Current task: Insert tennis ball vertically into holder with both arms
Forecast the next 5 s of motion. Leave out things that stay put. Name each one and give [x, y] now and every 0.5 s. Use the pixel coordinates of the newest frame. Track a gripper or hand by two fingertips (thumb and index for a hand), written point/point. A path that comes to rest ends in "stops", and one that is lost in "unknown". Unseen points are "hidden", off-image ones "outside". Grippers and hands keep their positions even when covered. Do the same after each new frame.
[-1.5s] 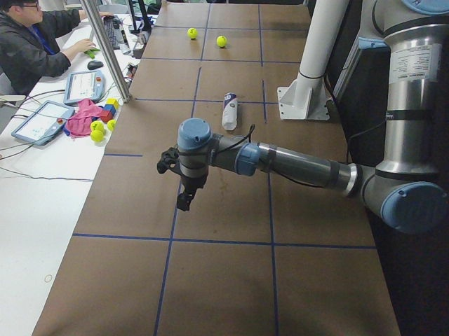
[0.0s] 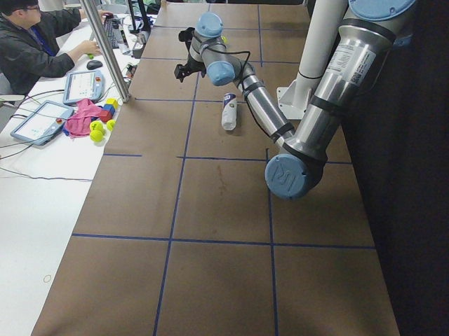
clear tennis ball can: [229, 112] [229, 112] [229, 112] [229, 112] [229, 112] [229, 112] [229, 112] [230, 112] [230, 112] [231, 113] [229, 98]
hand on the left: [95, 52]/[100, 48] [87, 41]/[92, 40] [79, 31]/[84, 33] [69, 30]/[73, 33] [59, 31]/[63, 34] [51, 30]/[54, 34] [52, 29]/[55, 32] stops
hand on the right: [106, 15]/[112, 14] [92, 18]/[99, 17] [79, 20]/[86, 20] [67, 22]/[71, 22] [56, 23]/[56, 23] [48, 24]/[44, 24] stops
robot's left gripper: [182, 83]/[201, 78] [201, 70]/[219, 66] [209, 68]/[227, 65] [212, 76]/[229, 76] [221, 87]/[237, 89] [224, 92]/[240, 94] [224, 95]/[239, 97] [224, 100]/[239, 102] [224, 103]/[239, 106] [225, 105]/[238, 107] [225, 99]/[237, 101]

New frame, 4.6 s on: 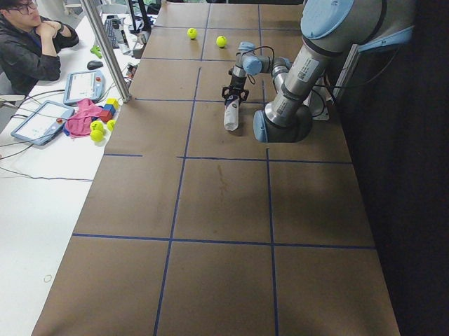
clear tennis ball can: [232, 113] [229, 93] [226, 74] [224, 60] [223, 61] [212, 71] [208, 81] [210, 85] [212, 86] stops
robot's left gripper: [226, 106]/[238, 108] [225, 93]/[236, 95] [220, 62]/[231, 64] [219, 43]/[230, 41] [216, 51]/[227, 45] [204, 65]/[214, 59] [199, 74]/[209, 69] [206, 79]/[215, 74] stops

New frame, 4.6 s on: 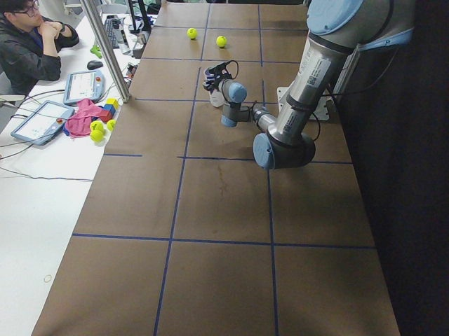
robot's right gripper: outside outside outside outside outside [226, 2]/outside [223, 16]/[221, 11] [223, 31]/[221, 25] [223, 38]/[221, 32] [223, 43]/[220, 37] [225, 47]/[222, 40]

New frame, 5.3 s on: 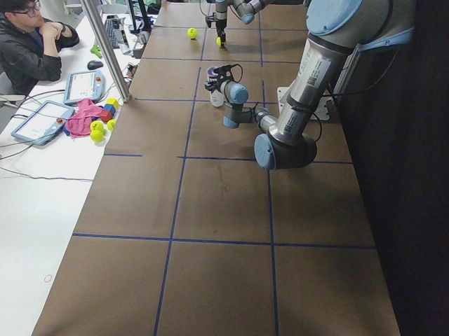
yellow tennis ball: [221, 41] [219, 38] [218, 36] [216, 35] [220, 44] [219, 50] [216, 56] [215, 62] [217, 77] [218, 94] [219, 99]
robot's right gripper: [224, 48]/[221, 42] [221, 46]/[219, 42] [217, 38]/[215, 34] [215, 41]/[214, 36] [220, 50]/[220, 45] [219, 58]/[219, 52] [215, 63]/[216, 57] [214, 64]/[215, 57] [214, 63]/[216, 54] [209, 55]/[209, 47] [198, 38]/[196, 29]

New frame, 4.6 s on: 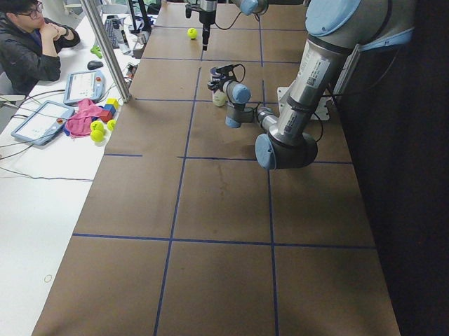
yellow tennis ball: [192, 33] [192, 33] [192, 33] [192, 33] [192, 33] [192, 33] [192, 33] [192, 33] [192, 32] [191, 26] [190, 20]
robot's right gripper: [206, 51]/[206, 43] [196, 33]/[194, 25] [195, 20]/[190, 12] [194, 24]/[189, 18] [198, 29]/[193, 23] [200, 35]/[194, 29] [199, 36]/[194, 30] [198, 37]/[192, 30] [198, 38]/[192, 31] [195, 36]/[191, 31] [190, 24]/[187, 20]

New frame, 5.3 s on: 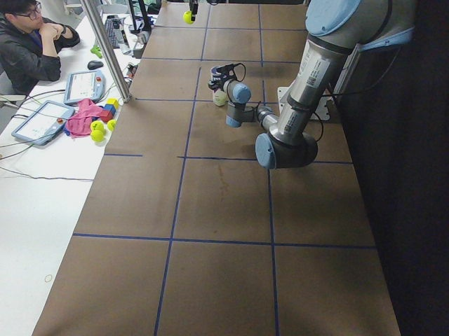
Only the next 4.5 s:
clear tennis ball can: [219, 86] [219, 86] [219, 86] [220, 85] [220, 85] [220, 86] [220, 86] [220, 86] [221, 82] [222, 78]
yellow tennis ball: [189, 17] [199, 35] [208, 46] [216, 60] [218, 80] [220, 90] [220, 90] [220, 90] [221, 86] [223, 82]
robot's left gripper: [211, 82]/[224, 78] [211, 81]/[224, 77] [212, 81]/[224, 77] [211, 80]/[224, 76] [212, 81]/[224, 77] [212, 80]/[224, 76] [211, 80]/[224, 76] [211, 79]/[225, 75] [213, 70]/[227, 66] [214, 65]/[228, 61]
robot's right gripper: [194, 24]/[193, 20] [203, 42]/[204, 37] [214, 55]/[216, 49] [221, 62]/[222, 56] [222, 64]/[223, 54] [222, 62]/[223, 53] [217, 53]/[217, 44] [215, 45]/[215, 36] stops

